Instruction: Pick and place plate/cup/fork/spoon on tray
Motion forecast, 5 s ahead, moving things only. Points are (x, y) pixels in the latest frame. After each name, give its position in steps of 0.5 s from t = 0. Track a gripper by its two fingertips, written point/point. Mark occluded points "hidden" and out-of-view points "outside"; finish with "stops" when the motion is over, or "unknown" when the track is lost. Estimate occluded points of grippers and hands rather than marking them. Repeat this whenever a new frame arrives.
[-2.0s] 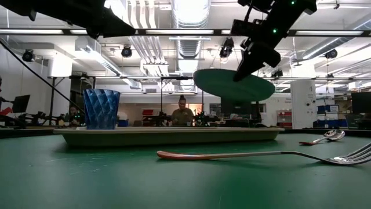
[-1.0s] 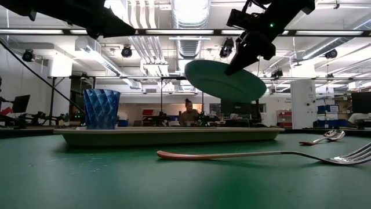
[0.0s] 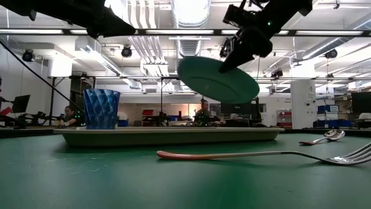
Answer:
teal plate: (218, 80) (207, 94) (199, 102) (196, 109) (195, 113) (193, 114) (192, 116) (192, 119) (191, 125) stops
right gripper: (221, 71)/(223, 67) (212, 90)/(213, 85) (208, 100)/(209, 96) (208, 109)/(208, 104) (205, 113)/(206, 108) (202, 114)/(202, 109) (201, 117)/(201, 112) (203, 122)/(204, 117) (204, 128)/(204, 123) stops

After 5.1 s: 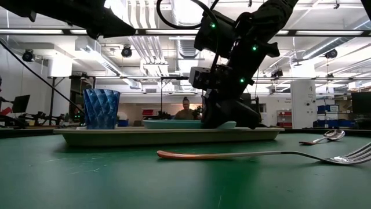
left gripper: (135, 31)/(134, 33) (135, 31)/(134, 33) (135, 31)/(134, 33) (135, 31)/(134, 33) (135, 31)/(134, 33) (138, 27)/(137, 29) (142, 21)/(141, 24) (152, 8)/(151, 10) (173, 0)/(170, 1) outside outside
right gripper: (203, 129)/(203, 125) (206, 129)/(203, 123) (207, 126)/(202, 118) (205, 111)/(201, 105) (217, 96)/(213, 93) (222, 84)/(219, 82) (224, 73)/(222, 70) (233, 51)/(232, 49) (246, 10)/(245, 8) outside outside

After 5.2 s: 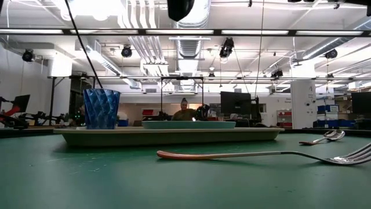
metal fork with orange handle: (268, 155) (268, 155) (268, 155) (268, 155) (268, 155) (268, 155) hidden hidden (271, 135) (273, 137) (274, 138)
left gripper: outside outside (252, 107)/(241, 111) (251, 126)/(241, 127) (249, 145)/(242, 144) (249, 147)/(243, 145) (251, 123)/(246, 123) (253, 100)/(249, 102) (235, 39)/(233, 42) (224, 8)/(222, 11) (239, 42)/(236, 5)

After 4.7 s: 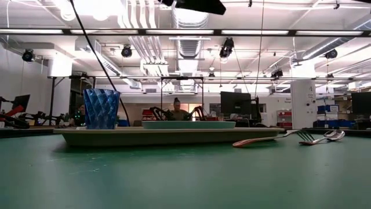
metal fork with orange handle: (274, 138) (274, 138) (274, 138) (274, 138) (274, 138) (275, 138) (276, 138) (278, 131) (281, 119) hidden hidden
metal spoon with red handle: (323, 138) (323, 138) (323, 138) (323, 138) (323, 138) (323, 138) (323, 138) (340, 137) (368, 136) stops
left gripper: (224, 10)/(223, 13) (249, 63)/(245, 0) (289, 85)/(305, 31) (277, 117)/(290, 60) (281, 121)/(289, 61) (278, 131)/(289, 71) (276, 140)/(290, 81) (274, 136)/(289, 76) (272, 124)/(287, 62) outside outside

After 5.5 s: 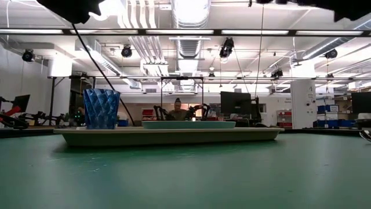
metal fork with orange handle: hidden hidden hidden hidden hidden hidden hidden hidden (193, 3) (191, 13) (181, 27)

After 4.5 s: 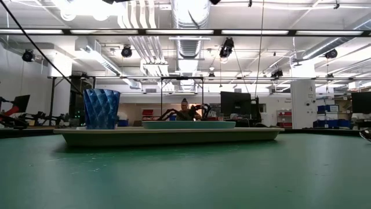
metal fork with orange handle: (191, 13) (181, 27) (162, 65) (146, 91) (140, 104) (137, 117) (133, 127) (129, 131) stops
left gripper: outside (127, 12)/(125, 13) (106, 12)/(104, 12) (104, 14)/(101, 14) (104, 14)/(101, 14) (105, 14)/(101, 14) (105, 15)/(102, 15) (106, 15)/(102, 15) (109, 19)/(104, 21) (115, 24)/(107, 29) (136, 19)/(131, 23)
right gripper: outside (169, 26)/(173, 27) (153, 66)/(157, 67) (138, 95)/(142, 97) (134, 107)/(138, 109) (131, 120)/(135, 121) (128, 127)/(132, 128) (125, 125)/(133, 128) (137, 98)/(145, 102) (168, 66)/(174, 67) (208, 48)/(213, 50)

